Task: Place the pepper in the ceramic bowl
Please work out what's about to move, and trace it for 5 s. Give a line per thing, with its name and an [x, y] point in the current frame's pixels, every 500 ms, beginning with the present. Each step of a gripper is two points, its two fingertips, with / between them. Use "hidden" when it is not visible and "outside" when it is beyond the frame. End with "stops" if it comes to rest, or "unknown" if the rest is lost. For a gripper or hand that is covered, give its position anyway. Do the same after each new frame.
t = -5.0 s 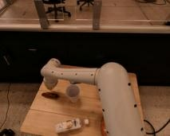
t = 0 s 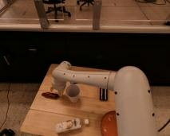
robot's right gripper: [60, 97]/[51, 92] [60, 97]/[51, 92] [60, 96]/[51, 92] [62, 97]/[52, 92] [60, 98]/[51, 93] [60, 96]/[54, 93] [62, 96]/[55, 92] [62, 96]/[54, 91] [62, 95]/[53, 91] [62, 95]/[54, 92] [63, 95]/[55, 91]

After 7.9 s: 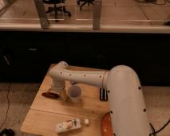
dark red pepper: [50, 95] [50, 95] [50, 95] [50, 95] [50, 95] [51, 97] [52, 97] [52, 96] [51, 96] [45, 92] [47, 91]
robot's right gripper: [64, 101]/[49, 94] [61, 100]/[47, 91] [57, 100]/[45, 90] [56, 104]/[45, 92] [51, 106]/[41, 94] [52, 103]/[47, 95] [53, 100]/[52, 99] [53, 100]/[52, 99] [53, 100]/[52, 99] [46, 95]/[45, 94] [47, 93]/[46, 93]

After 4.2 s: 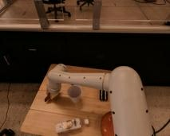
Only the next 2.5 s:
dark red pepper: [50, 96] [46, 92] [48, 91] [52, 92] [57, 95] [63, 98]
robot's right gripper: [50, 98]/[49, 98] [45, 93]/[44, 93] [49, 93]/[48, 93] [51, 94]/[51, 93] [57, 97]/[56, 96] [64, 101]/[63, 100]

